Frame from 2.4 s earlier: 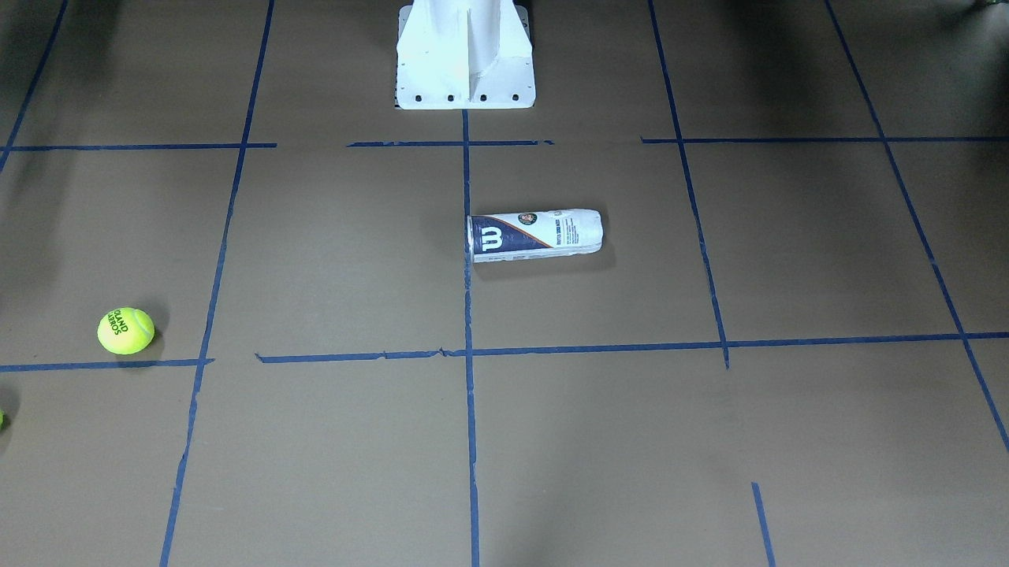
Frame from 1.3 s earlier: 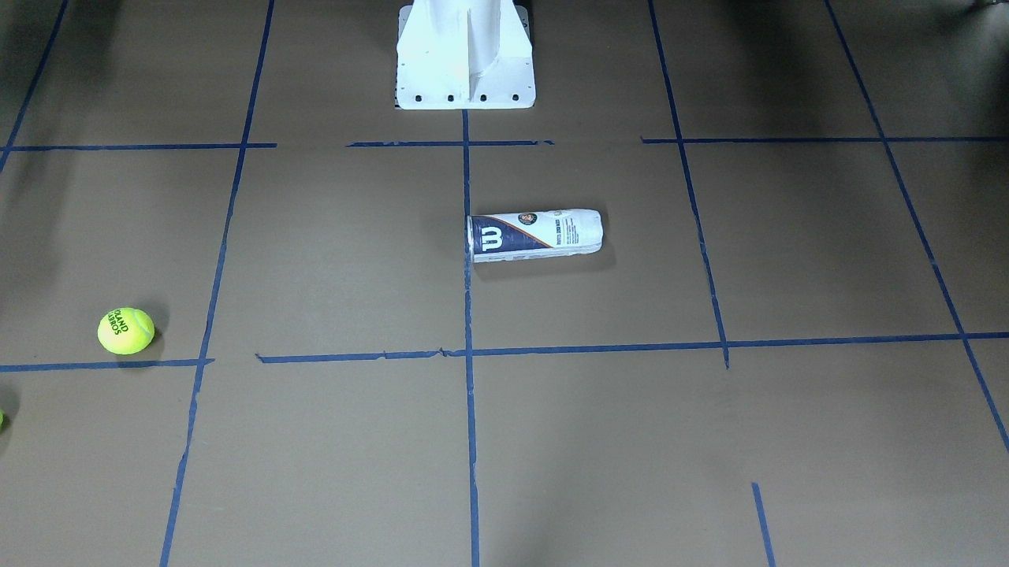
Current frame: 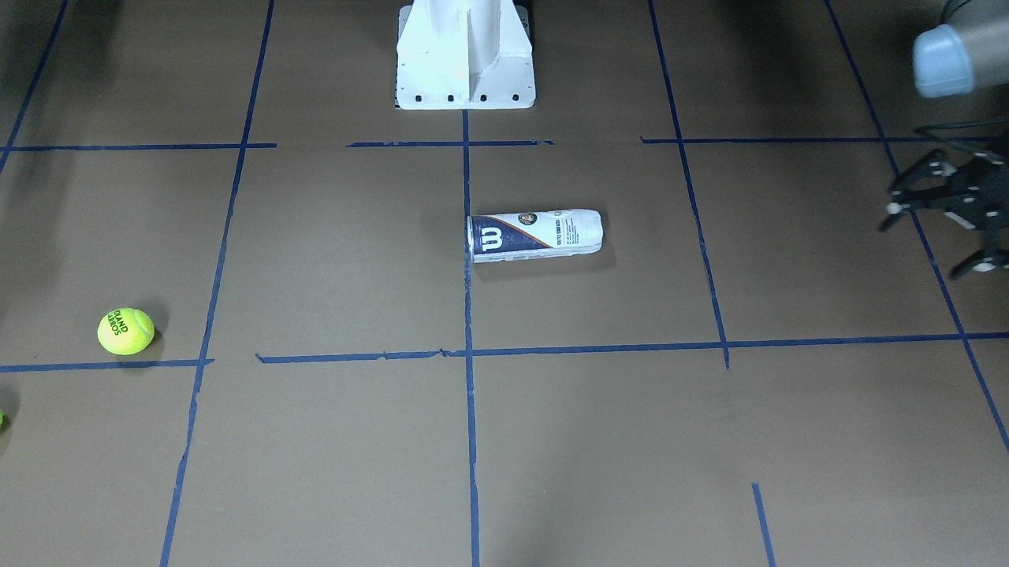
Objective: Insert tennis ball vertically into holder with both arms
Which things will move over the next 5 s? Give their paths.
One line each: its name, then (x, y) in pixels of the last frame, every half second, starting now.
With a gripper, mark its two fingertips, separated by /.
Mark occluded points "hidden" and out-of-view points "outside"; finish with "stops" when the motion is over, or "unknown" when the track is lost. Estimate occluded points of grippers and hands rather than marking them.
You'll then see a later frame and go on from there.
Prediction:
robot's left gripper: (944, 277)/(879, 232) (753, 288)/(704, 230) (613, 260)/(578, 207) (528, 243)/(503, 196) (487, 248)/(472, 204) (493, 252)/(483, 208) (498, 251)/(489, 208) (505, 262)/(496, 220) (504, 264)/(496, 222) (500, 268)/(492, 228) (501, 270)/(493, 232)

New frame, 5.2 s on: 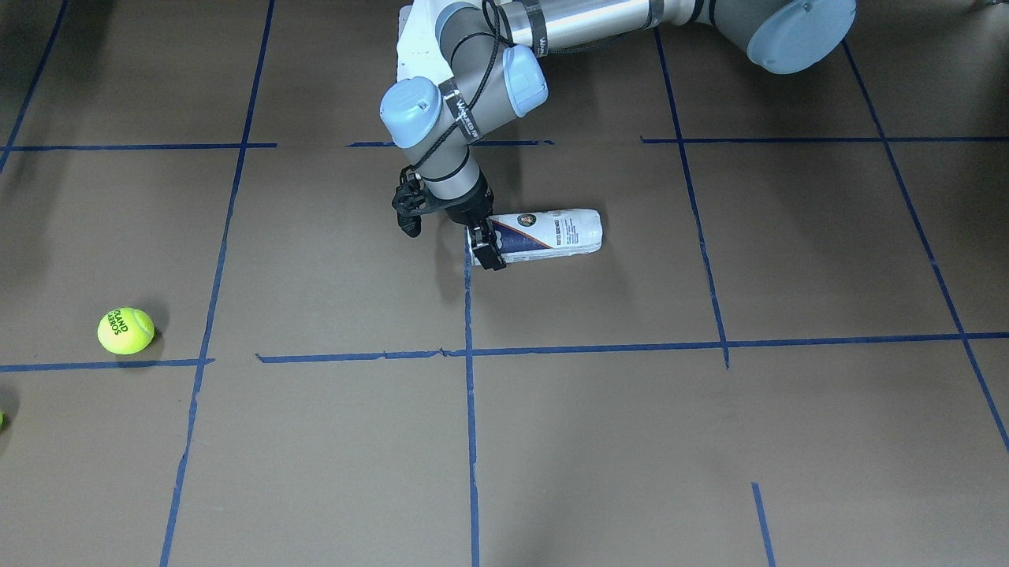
clear Wilson tennis ball can: (534, 235) (516, 217) (497, 198) (480, 183) (468, 174) (456, 166) (454, 185) (452, 205) (452, 222) stops
robot's left gripper: (502, 270)/(495, 234) (494, 265)/(488, 231) (464, 240)/(457, 203) (438, 217)/(423, 176) (449, 215)/(427, 173) (441, 184)/(419, 139) (433, 203)/(412, 158) (441, 228)/(420, 185) (443, 235)/(423, 193) (447, 242)/(426, 201) (448, 244)/(427, 202)

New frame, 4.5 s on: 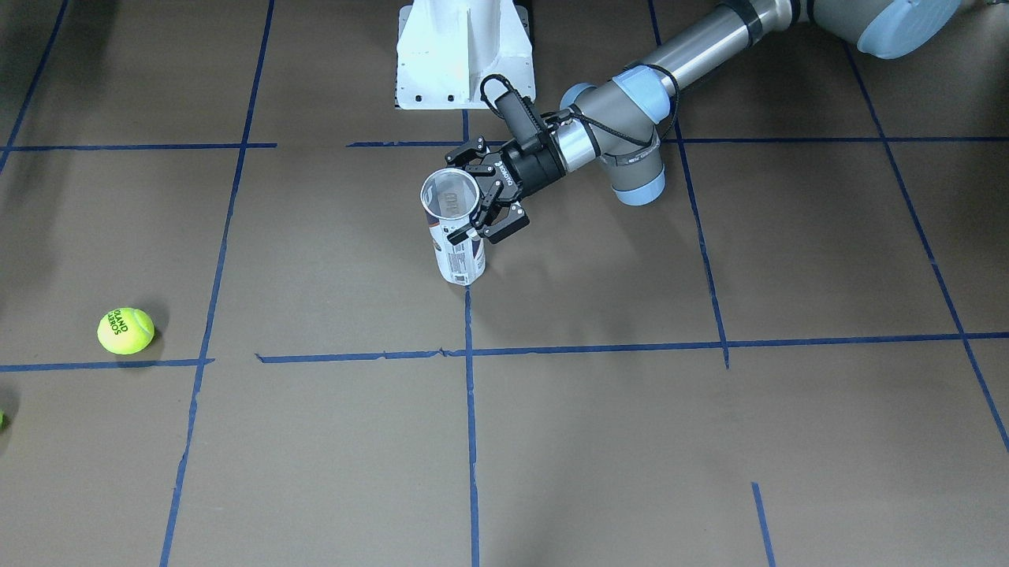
yellow tennis ball: (126, 331) (126, 331) (126, 331) (126, 331) (126, 331) (126, 331) (126, 331) (126, 331) (126, 331) (130, 330) (148, 319)
robot's right gripper: outside outside outside outside (77, 281)/(5, 303) (157, 313)/(88, 331) (148, 320)/(80, 340) (148, 325)/(81, 345) (158, 323)/(93, 343) (165, 331)/(105, 353) (173, 326)/(128, 342)

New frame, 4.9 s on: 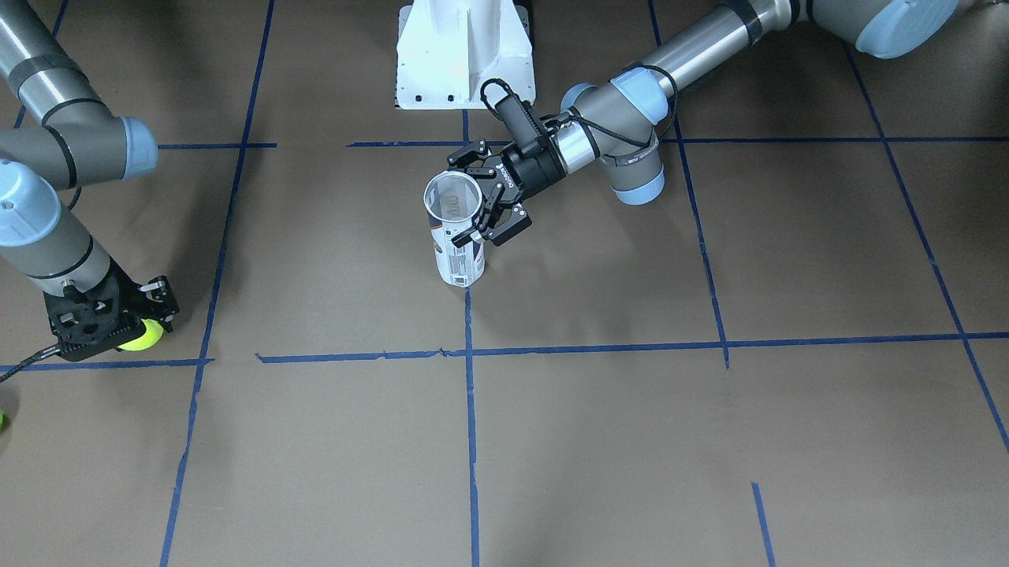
yellow tennis ball: (136, 329) (188, 285) (257, 238) (362, 182) (415, 172) (437, 188) (452, 229) (461, 265) stops
robot's right gripper: (168, 331)/(124, 347) (200, 295)/(152, 309) (303, 243)/(254, 253) (411, 190)/(362, 195) (457, 167)/(409, 171) (465, 166)/(414, 170) (472, 161)/(407, 167) (469, 162)/(400, 170) (423, 183)/(351, 195) (315, 227)/(238, 246) (168, 285)/(78, 312)

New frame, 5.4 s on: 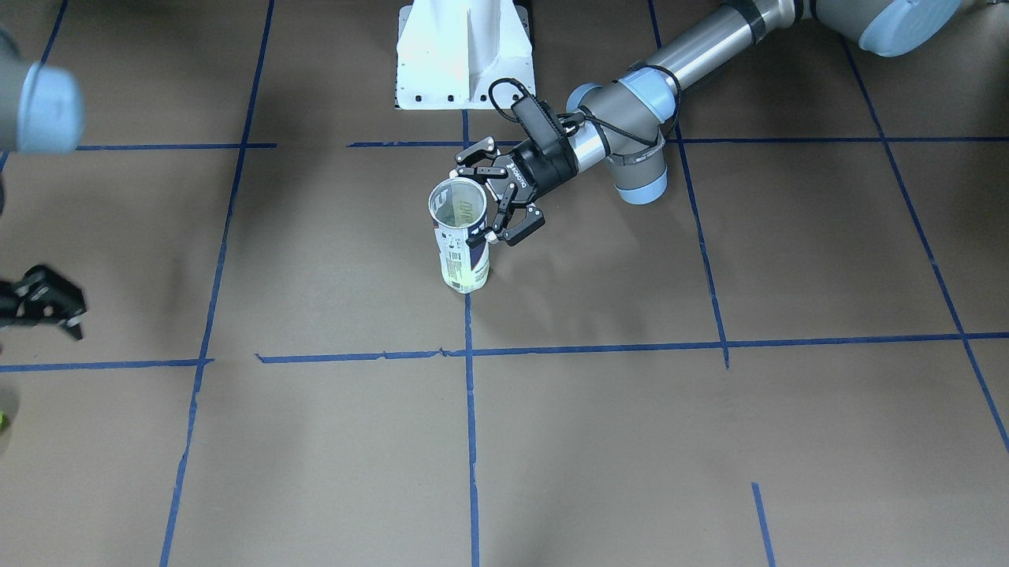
yellow tennis ball: (0, 421) (0, 421) (0, 421) (0, 421) (0, 421) (1, 421) (21, 404) (52, 378) (192, 297) (341, 212) (427, 166)
robot's right gripper: (73, 337)/outside (35, 392)/outside (13, 403)/outside outside outside (0, 409)/outside (20, 411)/outside (98, 358)/(39, 379) (263, 269)/(210, 283) (401, 197)/(348, 203) (459, 164)/(407, 167)

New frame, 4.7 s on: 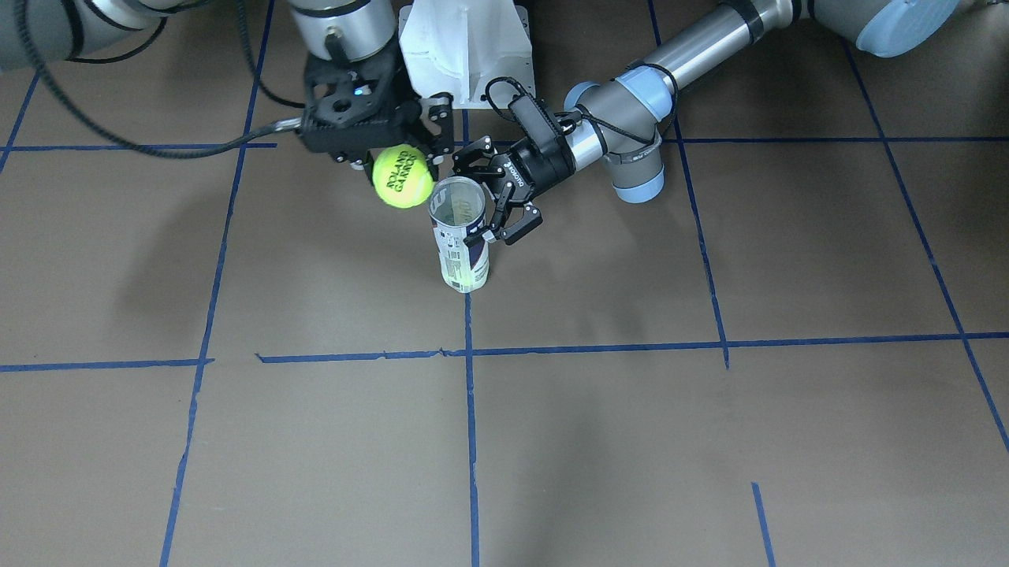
yellow tennis ball: (404, 176) (444, 158) (454, 203) (460, 235) stops
robot's left gripper: (463, 246)/(435, 201) (462, 246)/(434, 200) (462, 246)/(434, 200) (462, 246)/(434, 200) (461, 244)/(433, 198) (461, 241)/(432, 194) (452, 219)/(423, 168) (476, 237)/(437, 185) (519, 285)/(469, 239) (629, 342)/(567, 302) (824, 381)/(745, 344)
robot's right gripper: (435, 176)/(382, 180) (469, 160)/(417, 164) (481, 159)/(418, 164) (485, 156)/(413, 162) (459, 166)/(387, 176) (367, 201)/(292, 217) (280, 230)/(203, 251) (162, 253)/(79, 281) (5, 247)/outside outside outside

